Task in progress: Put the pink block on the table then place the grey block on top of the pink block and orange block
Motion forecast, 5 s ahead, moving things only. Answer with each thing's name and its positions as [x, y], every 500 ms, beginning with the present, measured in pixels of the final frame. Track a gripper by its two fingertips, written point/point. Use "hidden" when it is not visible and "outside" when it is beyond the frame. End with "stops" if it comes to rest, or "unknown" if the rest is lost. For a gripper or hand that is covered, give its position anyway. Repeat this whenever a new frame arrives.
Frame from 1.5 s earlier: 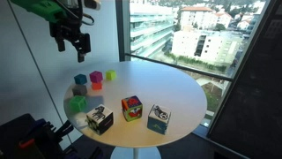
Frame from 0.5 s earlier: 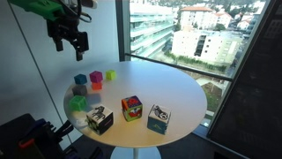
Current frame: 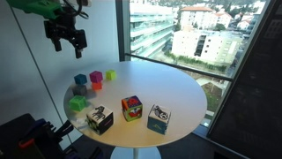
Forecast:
gripper: [78, 59]/[59, 52] [81, 62]/[63, 58] [84, 68]/[66, 65] [84, 69]/[66, 65] [84, 72]/[66, 68] [88, 75]/[72, 72] [92, 73]/[78, 70] [96, 71]/[83, 67] [96, 72]/[83, 69] stops

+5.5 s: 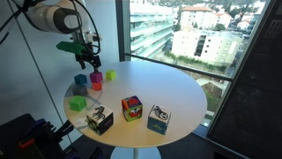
gripper: [96, 73]/[84, 69] [97, 72]/[85, 69] [97, 74]/[86, 70] [97, 74]/[86, 70] [97, 74]/[86, 70] [97, 73]/[86, 70] [98, 73]/[87, 69] [99, 73]/[88, 70] [100, 73]/[89, 71] [101, 75]/[90, 72] [102, 75]/[91, 73]

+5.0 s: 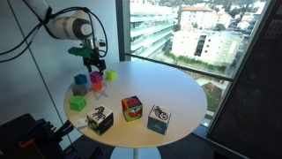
pink block: [96, 77] [96, 77] [97, 76] [99, 73] [101, 71] [104, 72] [107, 74] [109, 77] stops
gripper: [102, 75]/[91, 73] [100, 77]/[93, 75] [100, 76]/[94, 74] [102, 72]/[96, 71] [103, 70]/[98, 69] [107, 71]/[102, 70] [111, 74]/[106, 72] [112, 77]/[108, 75] [112, 79]/[107, 77] stops

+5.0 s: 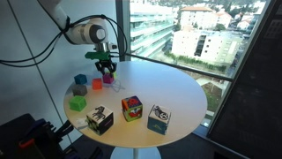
gripper: [112, 77]/[105, 77] [111, 78]/[103, 78] [110, 79]/[102, 79] [110, 79]/[102, 80] [112, 79]/[100, 80] [113, 78]/[100, 79] [113, 75]/[99, 76] [110, 74]/[96, 74] [106, 74]/[92, 73] [103, 75]/[90, 74] [103, 75]/[89, 74]

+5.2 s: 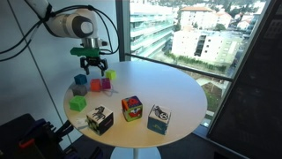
gripper: [103, 76]/[89, 75] [100, 79]/[86, 78] [97, 81]/[82, 80] [93, 84]/[79, 82] [88, 86]/[75, 84] [86, 86]/[72, 85] [86, 87]/[72, 86] [87, 89]/[73, 88] [84, 91]/[75, 91] [85, 91]/[76, 90] [85, 87]/[76, 87]

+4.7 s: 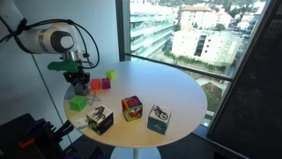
grey block: [81, 90] [82, 84] [85, 79] [89, 77] [93, 77] [96, 77] [99, 76] stops
gripper: [85, 89]/[77, 89] [86, 85]/[77, 84] [90, 79]/[81, 78] [93, 76]/[85, 76] [98, 76]/[89, 76] [101, 75]/[93, 76] [103, 75]/[95, 76] [105, 75]/[93, 76] [106, 73]/[92, 75] [106, 72]/[92, 72] [107, 66]/[93, 67]

